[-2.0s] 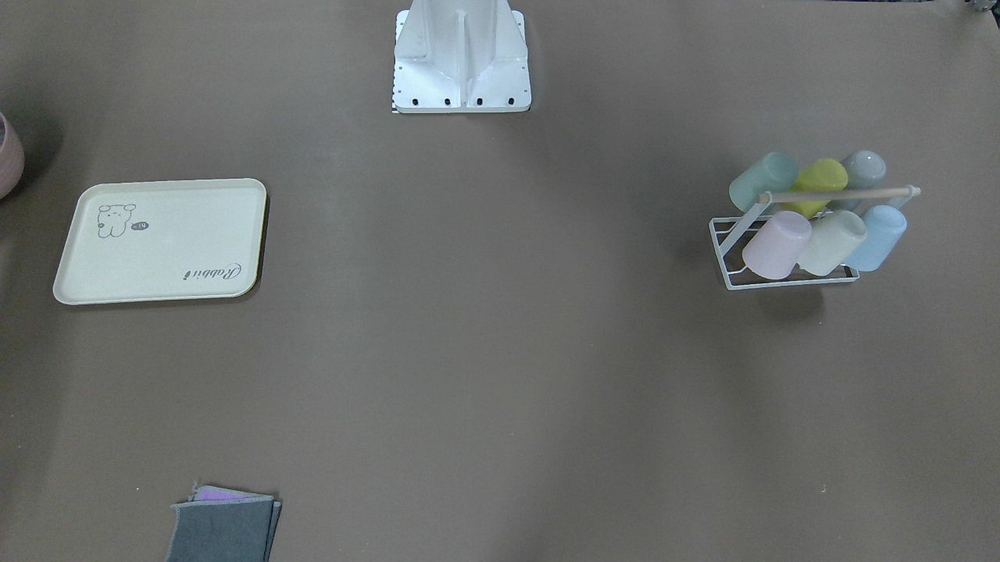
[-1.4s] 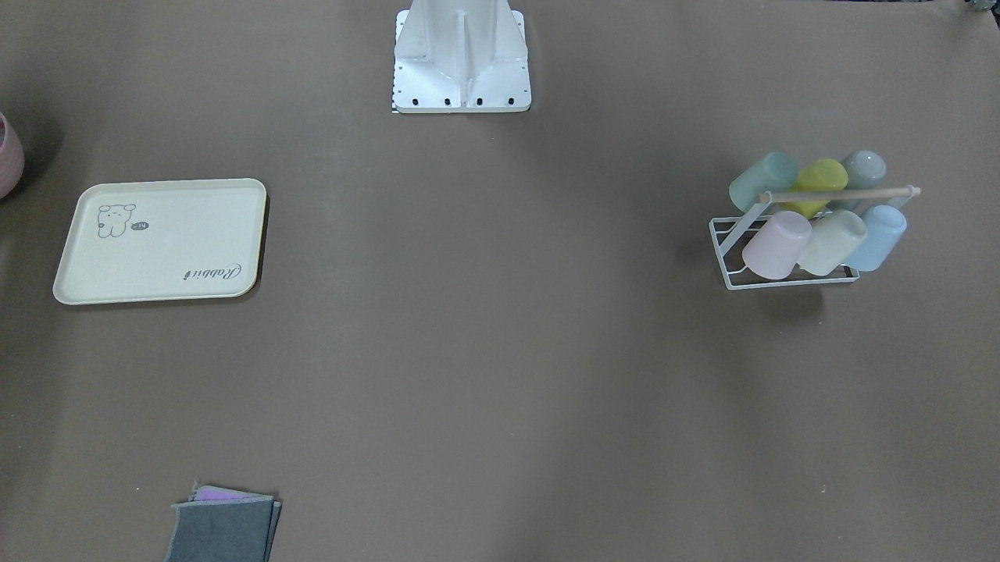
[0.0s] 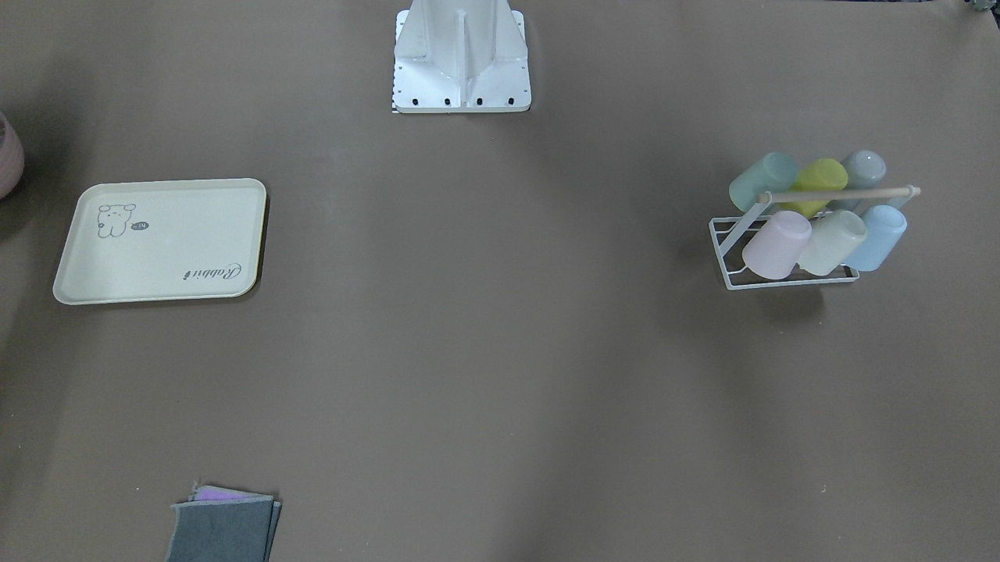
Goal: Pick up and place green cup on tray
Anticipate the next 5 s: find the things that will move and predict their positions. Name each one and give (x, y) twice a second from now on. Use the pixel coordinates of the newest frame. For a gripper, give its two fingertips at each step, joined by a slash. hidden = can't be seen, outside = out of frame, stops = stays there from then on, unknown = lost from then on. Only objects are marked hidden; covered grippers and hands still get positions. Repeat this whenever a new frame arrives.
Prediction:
robot's left gripper: outside outside/(990, 204) outside/(941, 171) (951, 138)/(883, 135) (864, 120)/(802, 116) (767, 114)/(710, 111) (693, 106)/(639, 103) (660, 94)/(609, 87) (661, 94)/(614, 79) (690, 107)/(651, 88) (703, 116)/(680, 91)
robot's right gripper: outside (4, 216)/outside (38, 227)/outside (65, 235)/(7, 231) (86, 237)/(34, 233) (95, 235)/(52, 233) (98, 235)/(63, 234) (93, 233)/(67, 232) stops

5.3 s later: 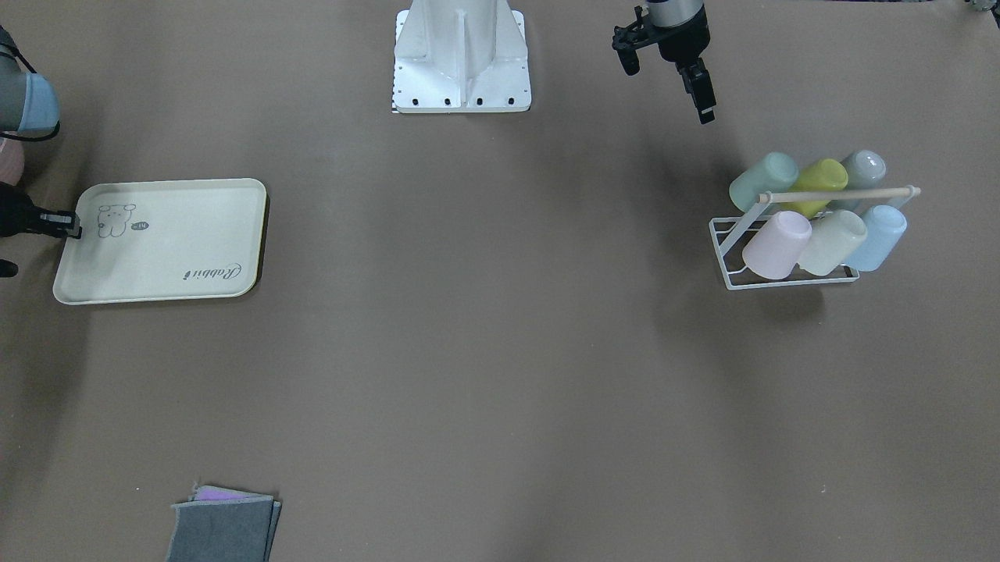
cream rabbit tray: (161, 240) (158, 242) (155, 244) (154, 247) (158, 250) (161, 249) (165, 248) (175, 245) (231, 243) (306, 241) (373, 235)
robot's left gripper: (707, 123)/(697, 93) (704, 147)/(715, 116) (718, 154)/(740, 121) (739, 160)/(763, 125) (733, 175)/(759, 142) (731, 182)/(761, 150) (734, 186)/(765, 154) (735, 191)/(766, 159) (735, 193)/(767, 162) (745, 189)/(780, 156) (748, 190)/(782, 158)
robot's right gripper: (86, 231)/(69, 230) (82, 231)/(73, 231) (79, 232)/(75, 232) (80, 233)/(76, 233) (84, 233)/(80, 233) (84, 228)/(81, 228) (81, 226)/(78, 226) (87, 222)/(85, 222) (118, 231)/(116, 231) (202, 229)/(199, 229) (302, 217)/(299, 217)

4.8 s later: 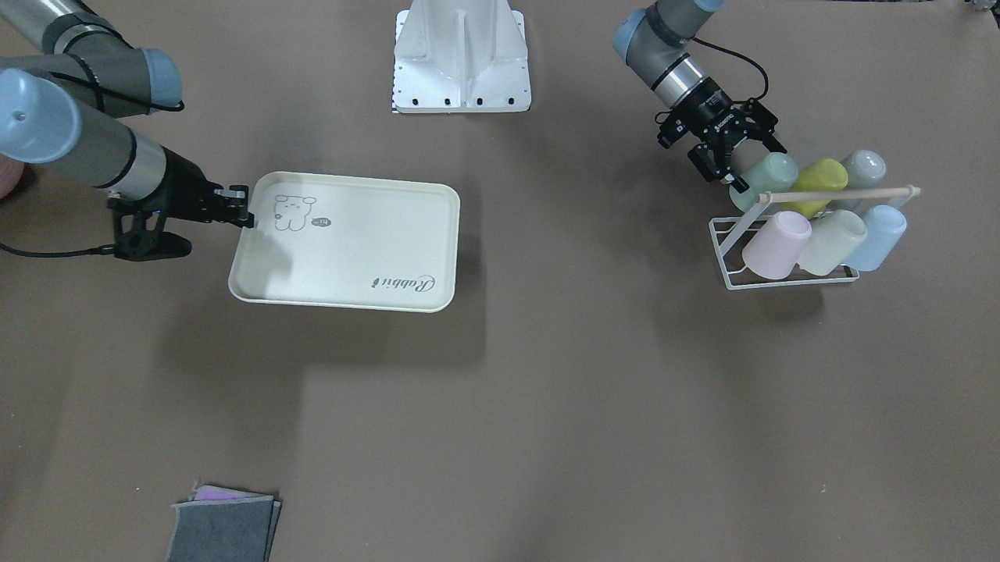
cream rabbit tray: (345, 240) (403, 229) (461, 217) (493, 215) (497, 223) (501, 231) stops
robot's left gripper: (747, 189)/(782, 156) (748, 192)/(781, 161) (745, 198)/(779, 168) (742, 202)/(776, 173) (740, 204)/(775, 176) (743, 206)/(777, 178) (745, 209)/(779, 181) (743, 213)/(775, 186) (743, 212)/(773, 188) (745, 209)/(773, 187) (749, 200)/(778, 177)
robot's right gripper: (252, 223)/(249, 224) (345, 206)/(343, 206) (389, 201)/(386, 202) (410, 210)/(407, 211) (418, 217)/(415, 217) (416, 217)/(411, 218) (423, 221)/(385, 227) (355, 246)/(303, 256) (241, 254)/(187, 266) (140, 248)/(82, 266) (46, 252)/outside

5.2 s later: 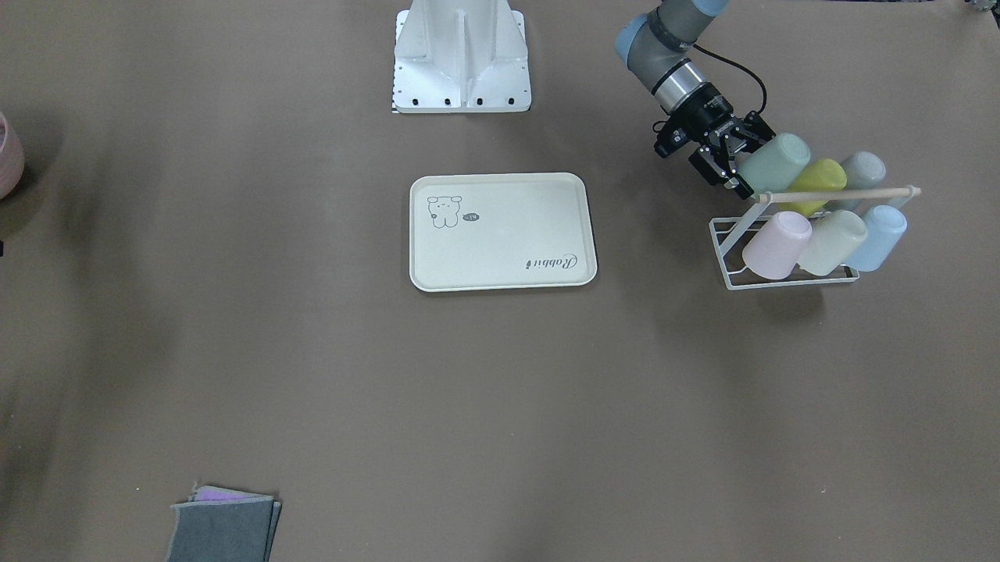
green cup: (773, 164) (785, 151) (786, 144) (766, 152) (746, 159) (703, 165) (654, 171) (605, 176) (576, 191) (548, 206) (529, 214)
robot's left gripper: (752, 195)/(780, 173) (762, 183)/(792, 160) (767, 169)/(796, 145) (741, 171)/(767, 152) (723, 181)/(739, 170) (686, 195)/(683, 192) (650, 194)/(626, 197) (612, 184)/(578, 184) (578, 202)/(540, 197) (561, 222)/(519, 212) (543, 226)/(500, 214)
robot's right gripper: (6, 246)/outside outside outside outside outside outside outside outside stops

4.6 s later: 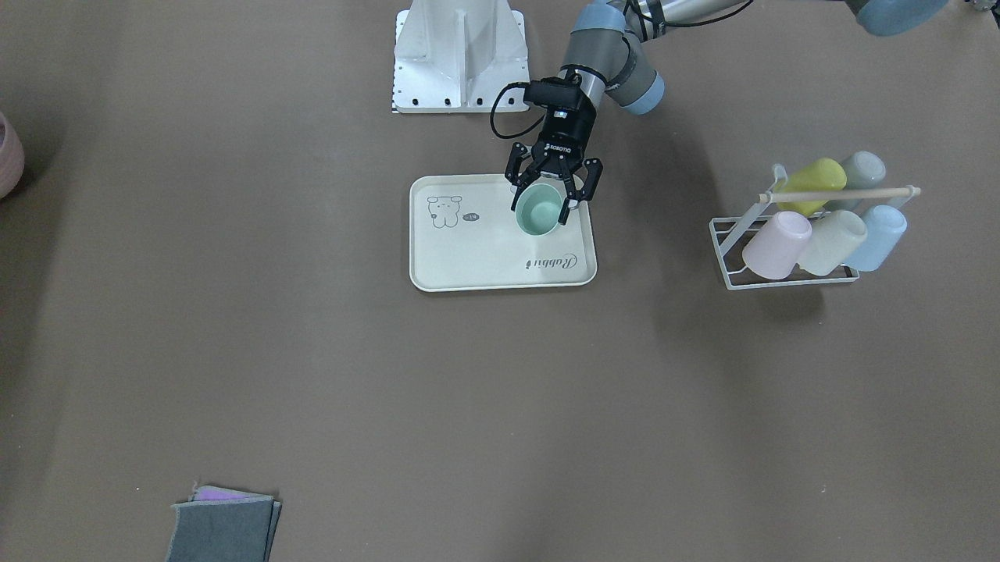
green cup: (541, 209) (525, 216) (513, 222) stops
robot's left gripper: (558, 224)/(515, 213) (538, 229)/(495, 217) (526, 243)/(484, 231) (518, 250)/(476, 239) (521, 251)/(476, 239) (523, 250)/(475, 237) (530, 246)/(480, 232) (543, 234)/(491, 217) (534, 216)/(481, 193) (550, 225)/(494, 199) (610, 284)/(545, 257)

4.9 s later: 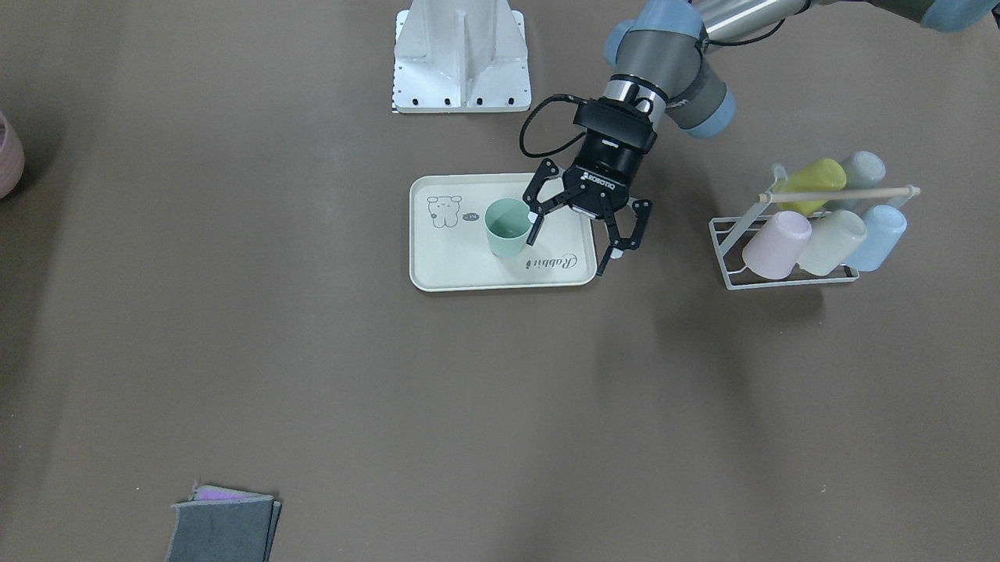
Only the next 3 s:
robot's left gripper: (594, 273)/(531, 245) (706, 329)/(631, 302) (896, 359)/(813, 345) outside/(998, 346) outside outside outside

